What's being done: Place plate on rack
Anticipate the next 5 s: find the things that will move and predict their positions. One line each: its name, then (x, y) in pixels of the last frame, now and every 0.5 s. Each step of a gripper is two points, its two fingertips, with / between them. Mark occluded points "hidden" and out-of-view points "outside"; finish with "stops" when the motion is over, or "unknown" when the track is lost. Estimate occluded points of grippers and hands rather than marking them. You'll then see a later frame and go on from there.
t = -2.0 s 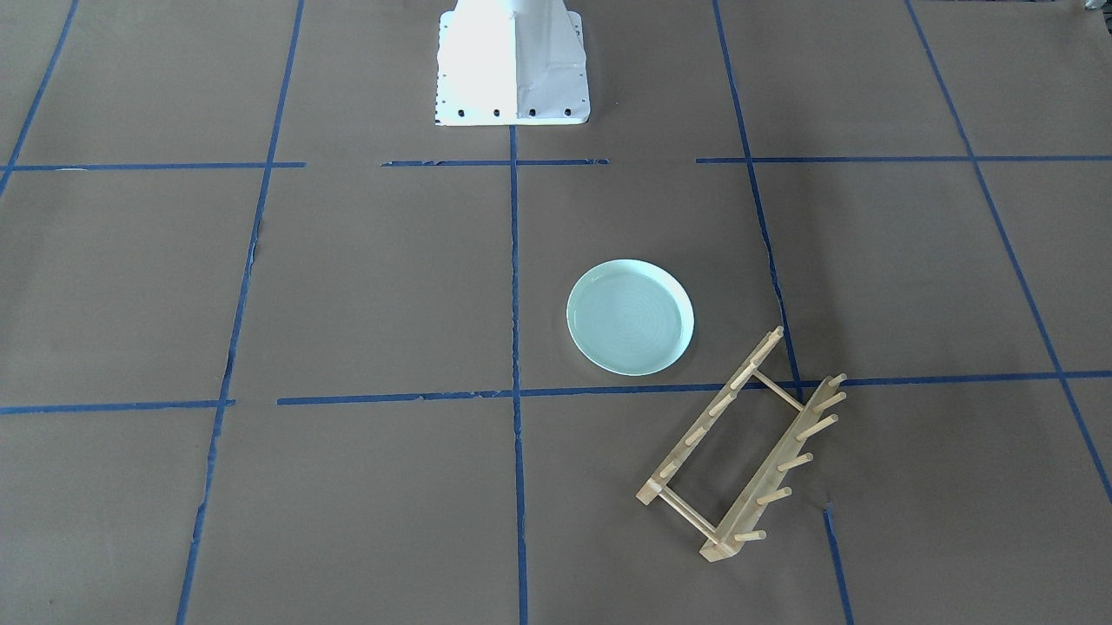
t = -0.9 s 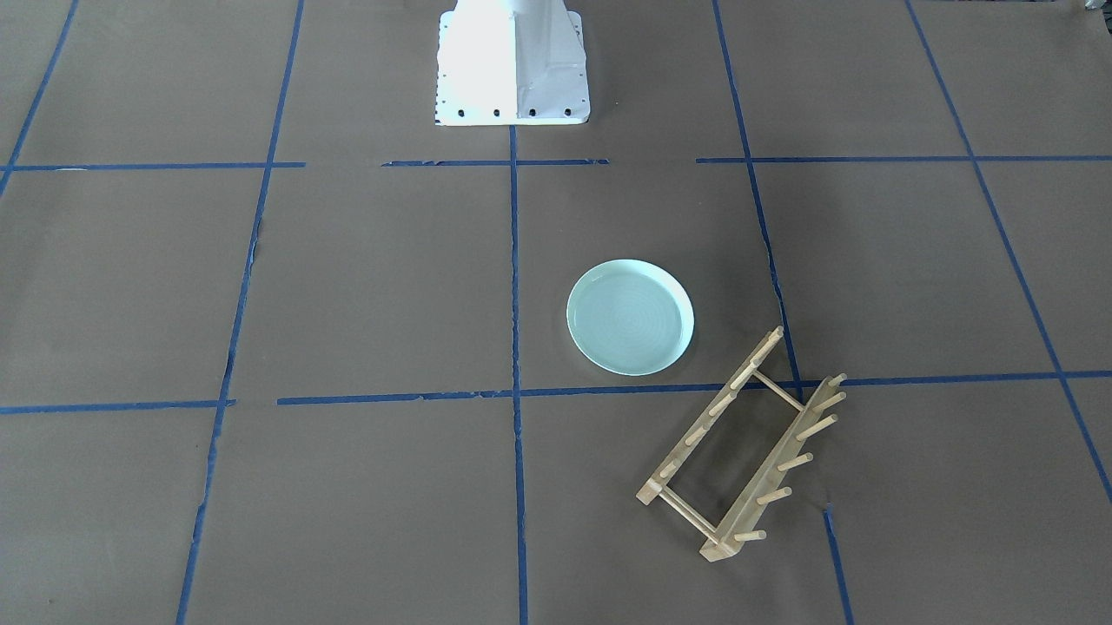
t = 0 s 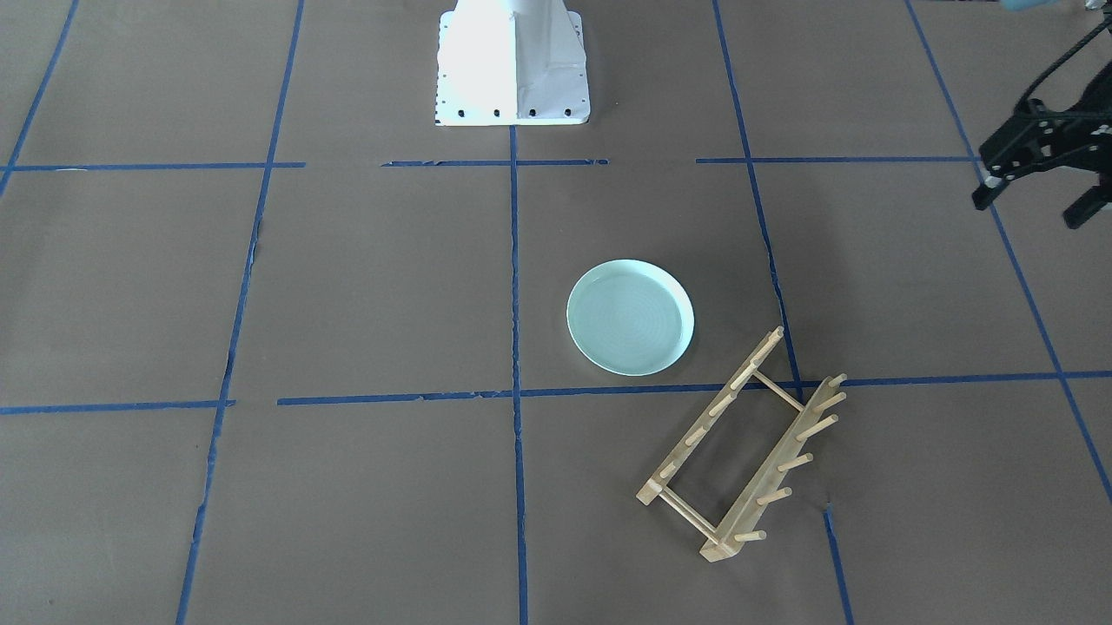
pale green plate: (629, 318) (629, 318) (629, 318) (629, 318) (629, 318) (629, 318) (629, 318) (628, 316) (626, 312) (624, 308) (630, 265)
robot's left gripper: (1058, 223)/(973, 205) (829, 216)/(751, 199) (650, 203)/(577, 196) (584, 228)/(517, 228) (579, 275)/(517, 277) (591, 305)/(531, 306) (596, 313)/(543, 314) (596, 315)/(553, 316) (584, 315)/(560, 316) (567, 310)/(565, 310) (561, 261)/(559, 261)

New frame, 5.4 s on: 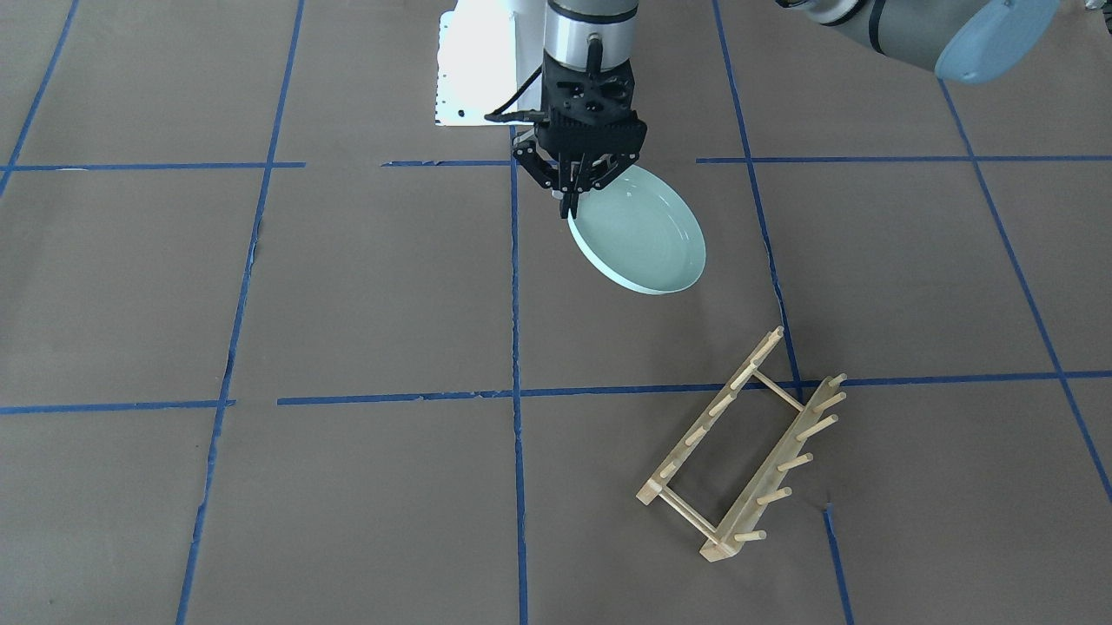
pale green plate: (636, 229) (654, 228) (671, 228) (695, 278) (743, 361) (824, 456) (815, 473) (805, 490) (790, 486) (775, 480) (759, 474)
robot's left gripper: (569, 216)/(567, 216) (589, 188)/(587, 187) (630, 188)/(628, 187) (647, 205)/(646, 204) (741, 314)/(741, 313) (845, 439)/(845, 438) (860, 484)/(861, 483) (818, 476)/(818, 476) (786, 462)/(786, 462) (766, 455)/(766, 455) (758, 456)/(758, 456)

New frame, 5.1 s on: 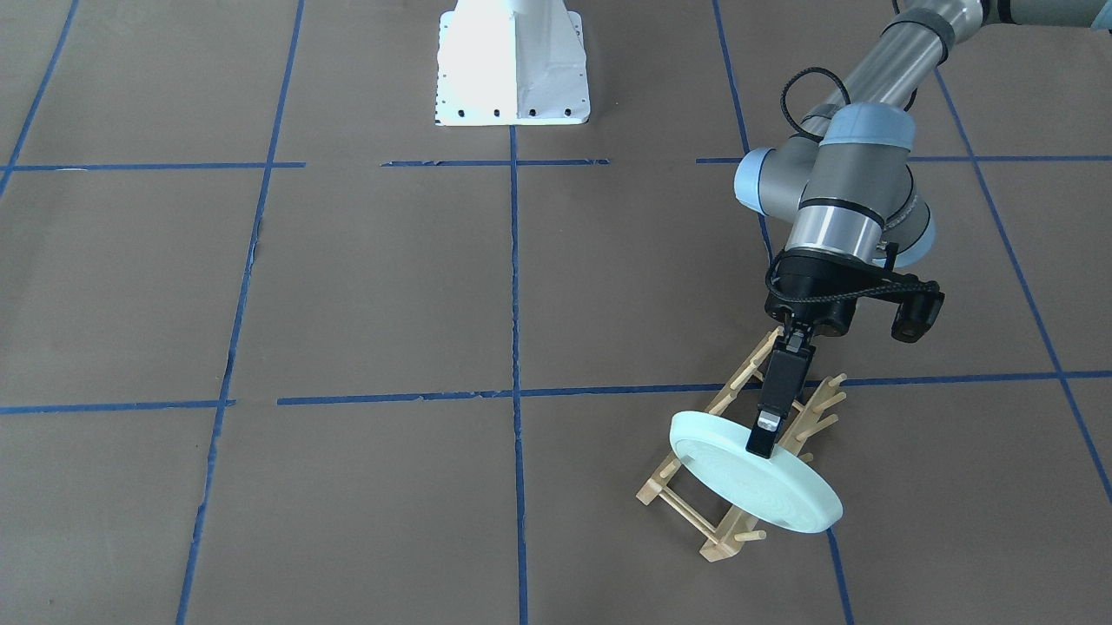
pale green plate: (756, 472) (742, 479) (731, 484) stops
robot's left gripper: (758, 457)/(757, 457) (758, 457)/(756, 457) (765, 447)/(760, 443) (773, 450)/(759, 443) (804, 454)/(757, 435) (861, 422)/(790, 398) (974, 411)/(886, 388) (1081, 407)/(985, 388) (1087, 370)/(1002, 358) outside outside

